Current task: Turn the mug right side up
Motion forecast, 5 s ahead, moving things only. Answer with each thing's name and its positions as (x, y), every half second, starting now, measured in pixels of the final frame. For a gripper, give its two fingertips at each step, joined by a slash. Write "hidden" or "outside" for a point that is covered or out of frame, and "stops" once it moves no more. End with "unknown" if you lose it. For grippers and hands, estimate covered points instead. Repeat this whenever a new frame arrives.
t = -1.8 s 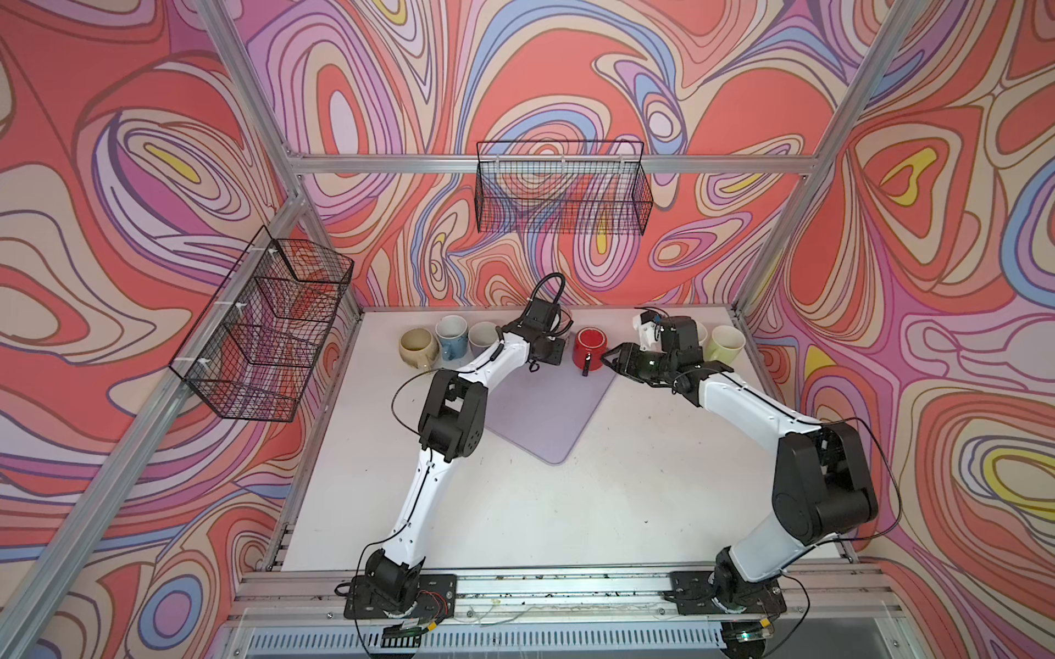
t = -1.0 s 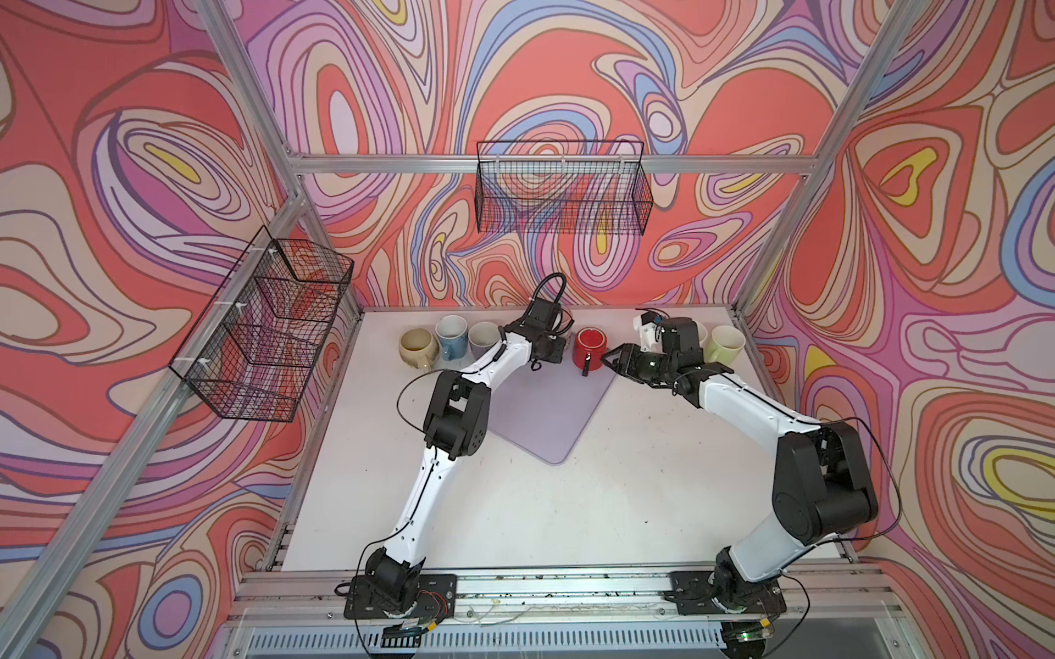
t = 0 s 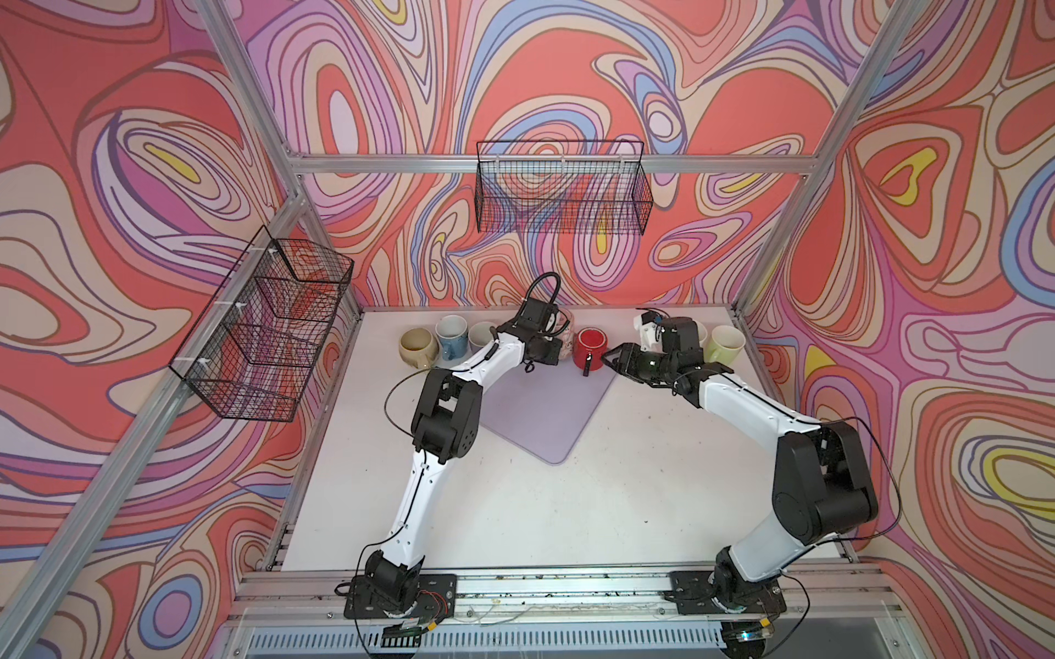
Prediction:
pink patterned mug: (557, 344) (557, 344) (555, 348) (552, 355) (547, 361) stops
robot's left gripper: (552, 353)/(557, 354) (546, 353)/(551, 355) (540, 359)/(545, 360) (540, 367)/(545, 368) (538, 387)/(547, 389) (536, 387)/(551, 391) (530, 388)/(545, 392) (528, 392)/(543, 397) (527, 391)/(543, 395) (529, 389)/(537, 391) (531, 386)/(537, 387)

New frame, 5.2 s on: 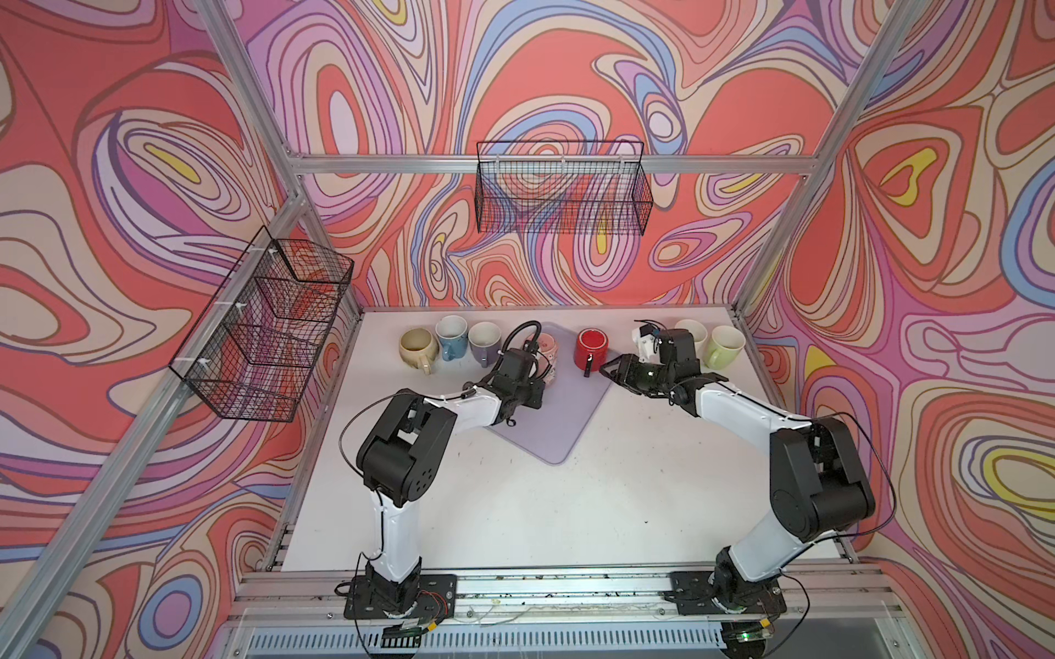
pink patterned mug: (542, 359) (551, 359) (552, 347) (551, 331) (551, 314) (550, 307) (538, 310) (528, 311) (525, 308) stops
robot's left gripper: (534, 384)/(540, 385) (541, 380)/(546, 381) (541, 367)/(547, 368) (539, 352)/(544, 353) (543, 338)/(548, 339) (545, 328)/(551, 329) (551, 323)/(556, 325) (549, 327)/(553, 328) (553, 324)/(556, 324) (556, 307)/(559, 307) (558, 311)/(561, 310)
robot's right gripper: (601, 368)/(609, 373) (601, 370)/(609, 375) (600, 369)/(609, 374) (595, 366)/(601, 371) (588, 349)/(591, 353) (583, 345)/(581, 350) (569, 326)/(565, 329) (571, 341)/(568, 345) (573, 345)/(580, 345) (550, 377)/(564, 367) (544, 351)/(560, 342)

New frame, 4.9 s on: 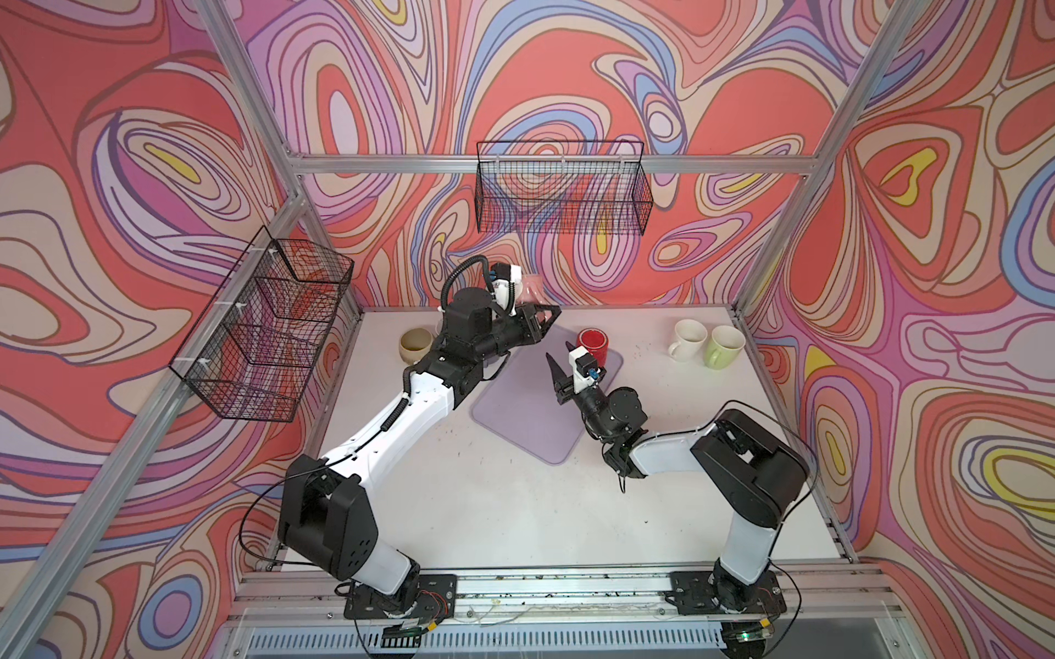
pink patterned mug: (526, 301) (527, 303) (527, 309) (527, 315) (528, 325) (529, 336) (532, 345) (535, 353) (541, 353) (548, 349) (562, 354)
robot's left gripper: (557, 310)/(560, 309) (560, 309)/(562, 308) (560, 309)/(563, 308) (560, 312)/(563, 310) (557, 316)/(559, 315) (545, 320)/(550, 317) (533, 319)/(542, 314) (513, 318)/(523, 314) (495, 321)/(506, 317) (483, 318)/(496, 317) (483, 324)/(496, 326)
robot's right gripper: (547, 354)/(563, 345) (543, 334)/(559, 328) (541, 326)/(556, 321) (544, 325)/(550, 323) (546, 329)/(547, 329) (547, 335)/(548, 335) (550, 346)/(550, 345) (554, 354)/(554, 354) (559, 349)/(560, 349) (566, 340)/(567, 340) (581, 348)/(582, 348)

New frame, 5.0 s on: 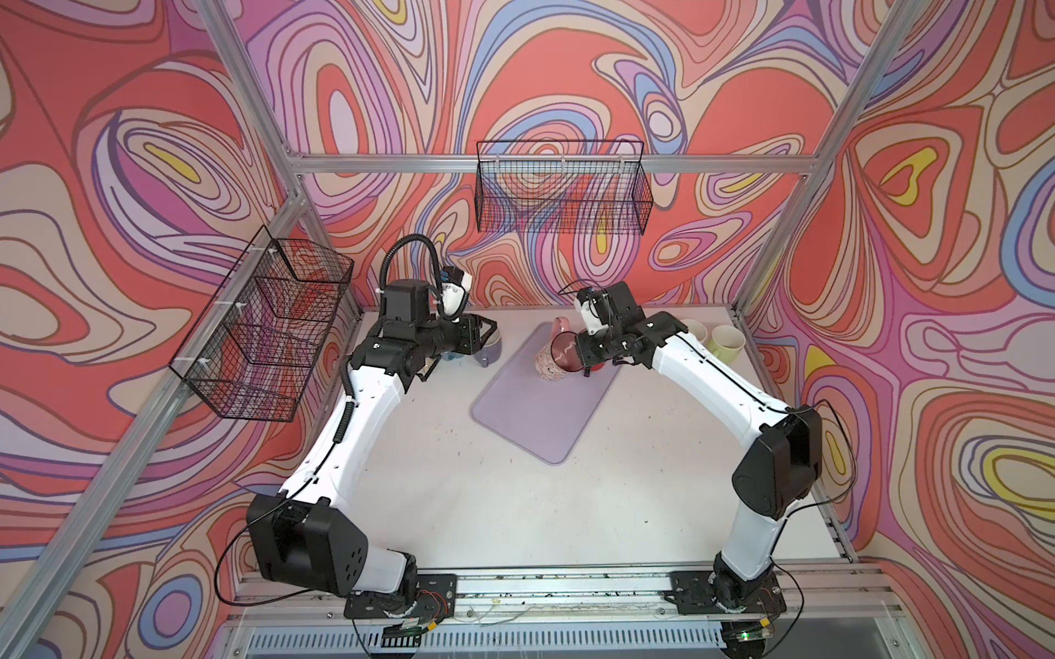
pink patterned mug: (562, 354) (600, 366) (651, 362) (656, 361) (654, 353) (648, 347) stops
robot's left gripper: (483, 324)/(496, 326) (506, 341)/(519, 346) (507, 349)/(519, 355) stops
robot's right gripper: (581, 348)/(582, 348) (621, 359)/(622, 359) (675, 360)/(676, 360) (689, 365)/(690, 365) (673, 344)/(673, 344) (666, 343)/(667, 343) (666, 343)/(667, 343) (666, 341)/(667, 341) stops

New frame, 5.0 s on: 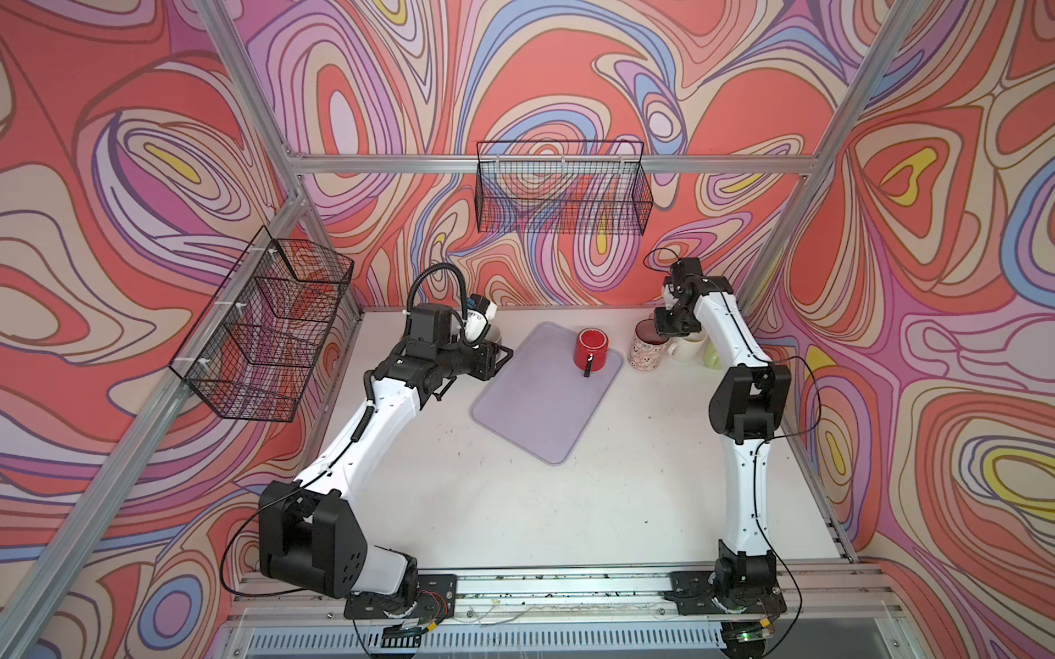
robot's right gripper: (665, 334)/(668, 334) (666, 333)/(668, 333) (667, 331)/(670, 331) (665, 330)/(672, 330) (670, 305)/(678, 305) (640, 303)/(649, 303) (608, 340)/(625, 340) (587, 356)/(605, 359) (583, 367)/(600, 369) stops

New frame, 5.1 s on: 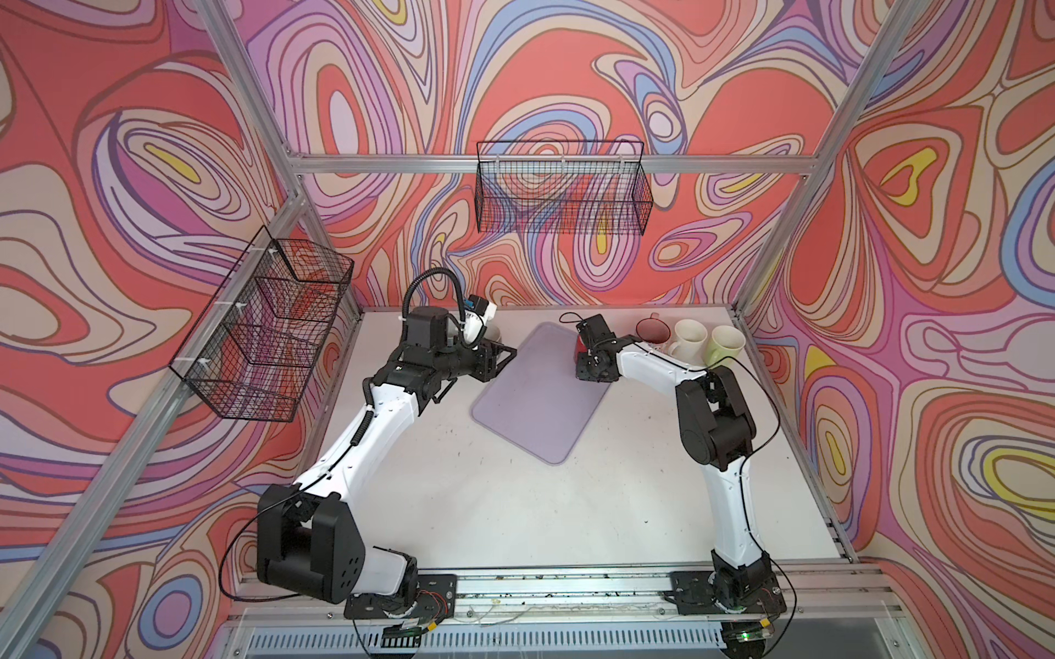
red mug: (590, 349) (590, 349) (589, 349) (587, 351) (580, 353) (573, 345) (570, 334) (567, 324) (564, 317) (557, 318) (554, 318)
robot's left gripper: (504, 348)/(515, 353) (504, 348)/(515, 353) (504, 349)/(515, 354) (502, 346)/(514, 350) (503, 345)/(514, 346) (503, 345)/(515, 345) (511, 341)/(523, 340) (530, 343)/(541, 341) (541, 324)/(550, 322) (548, 319)/(556, 317) (556, 317)/(559, 316)
robot's right gripper: (585, 371)/(597, 372) (584, 371)/(596, 372) (587, 371)/(592, 371) (588, 372)/(591, 372) (581, 378)/(584, 378) (573, 369)/(575, 370) (566, 358)/(567, 358) (561, 348)/(562, 349) (556, 343)/(557, 344) (550, 346)/(550, 347) (546, 345)/(546, 345)

